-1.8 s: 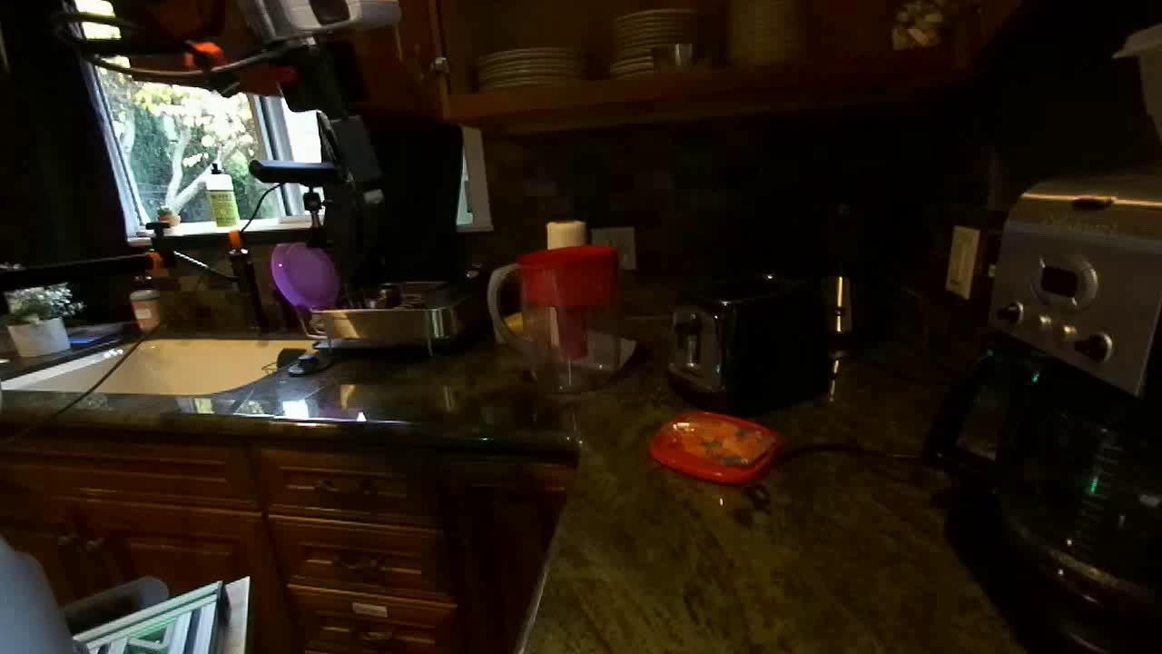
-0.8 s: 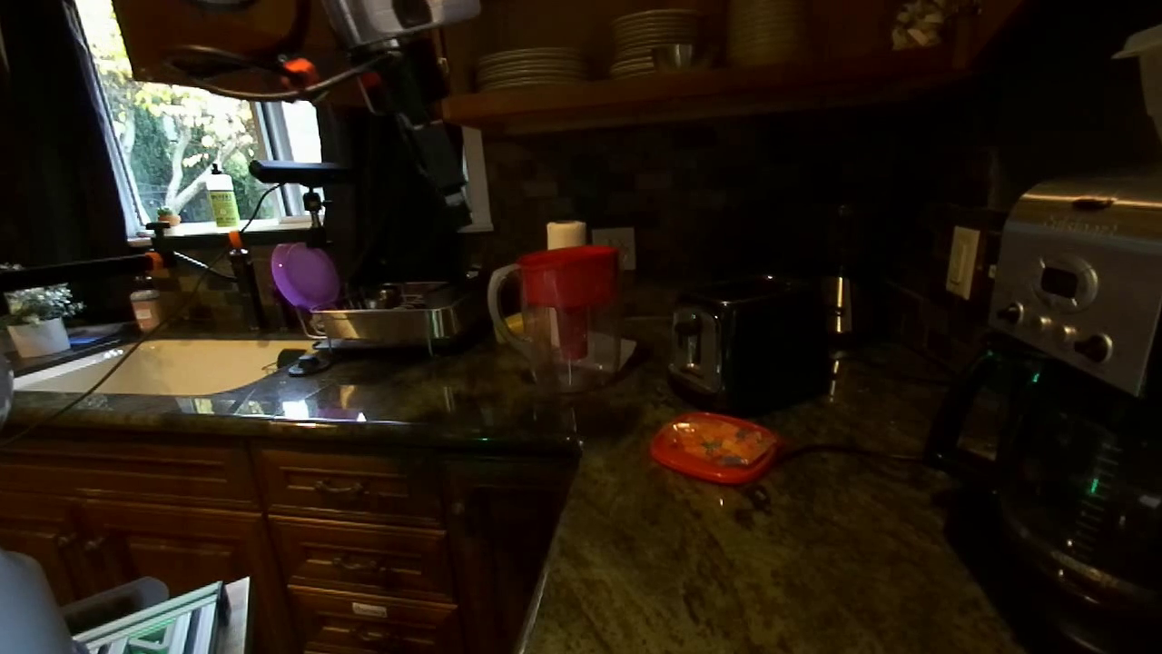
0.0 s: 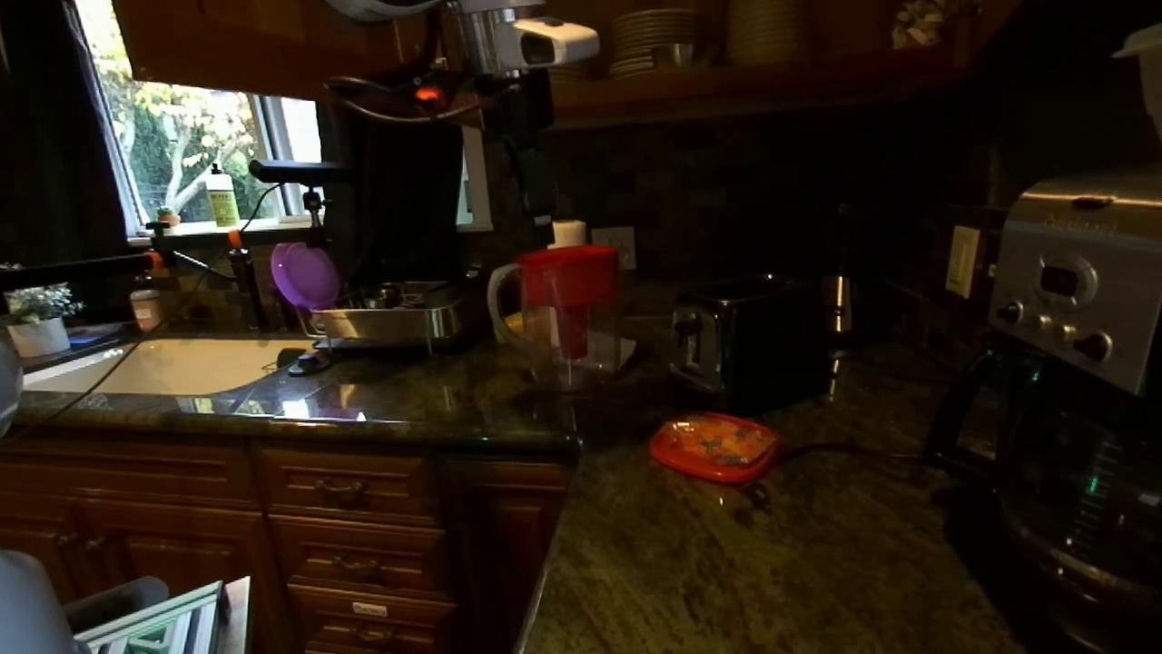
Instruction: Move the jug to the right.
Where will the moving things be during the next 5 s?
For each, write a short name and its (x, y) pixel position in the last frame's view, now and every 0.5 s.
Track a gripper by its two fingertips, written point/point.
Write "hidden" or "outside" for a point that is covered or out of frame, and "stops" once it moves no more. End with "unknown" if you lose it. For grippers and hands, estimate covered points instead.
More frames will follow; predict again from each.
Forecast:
gripper: (547, 245)/(533, 221) (564, 266)/(569, 248) (537, 253)/(556, 235) (511, 240)/(530, 223) (505, 244)/(534, 231) (527, 267)/(553, 252) (526, 270)/(551, 256) (517, 282)/(541, 268) (522, 292)/(544, 279) (529, 291)/(536, 287) (528, 290)/(531, 289)

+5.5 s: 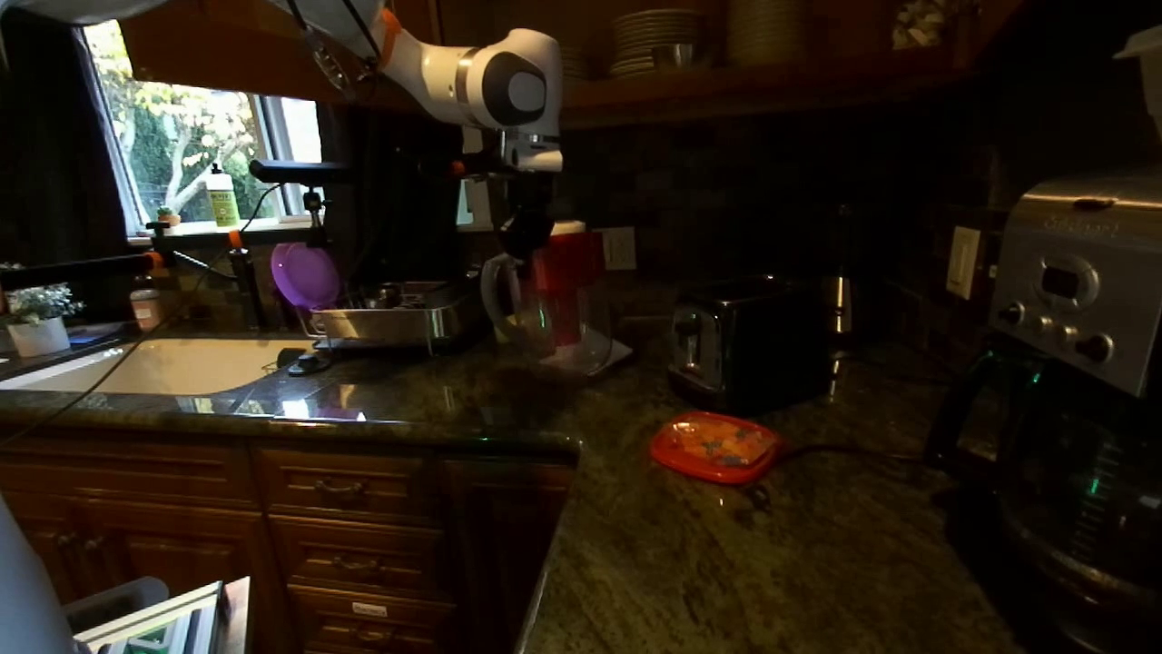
clear water filter jug with red top: (554, 302) (550, 312) (552, 316) (560, 313) (583, 316) (638, 300) (693, 266) (738, 254) (782, 242) (793, 274) (858, 288)
gripper: (525, 278)/(528, 277) (511, 280)/(514, 279) (511, 293)/(514, 292) (509, 281)/(514, 280) (515, 274)/(520, 274) (568, 258)/(575, 258) (598, 228)/(604, 227) (658, 237)/(665, 235) (707, 211)/(713, 209) (712, 235)/(718, 233) (793, 278)/(797, 276)

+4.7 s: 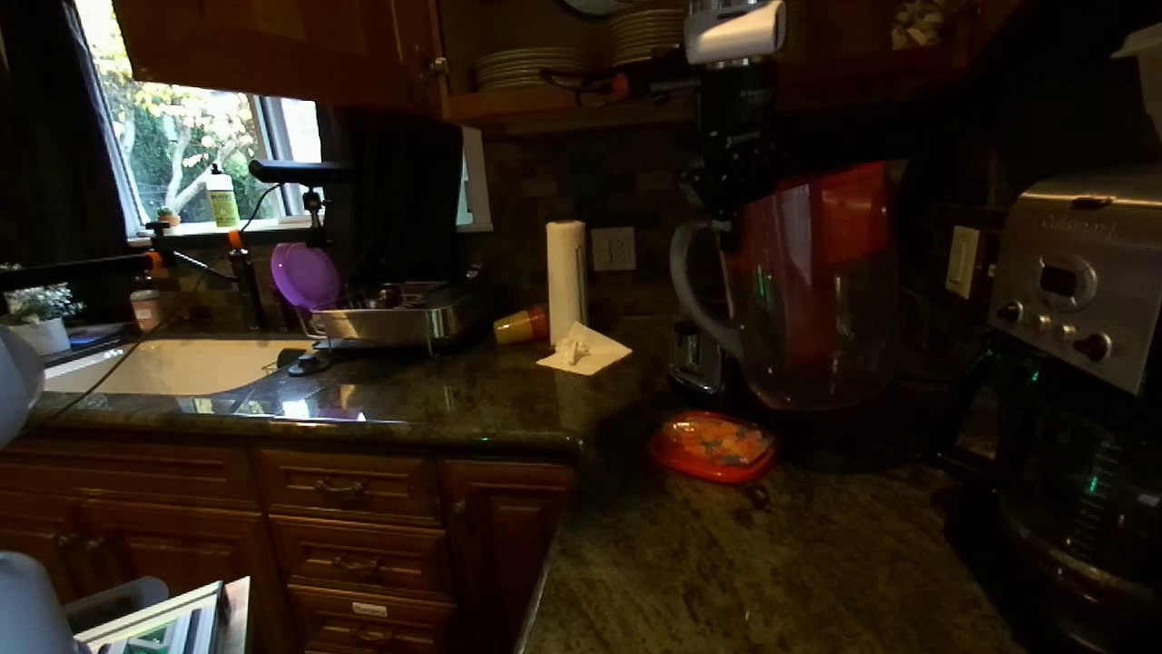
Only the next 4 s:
clear water filter jug with red top: (802, 283) (886, 290) (886, 294) (878, 311) (870, 339) (882, 333) (872, 339) (861, 347) (861, 347)
gripper: (731, 252)/(737, 250) (816, 272)/(820, 269) (827, 259)/(831, 257) (822, 266)/(826, 265) (816, 312)/(820, 311) (825, 306)/(829, 304) (812, 312)/(816, 310) (805, 299)/(821, 293) (774, 220)/(813, 203)

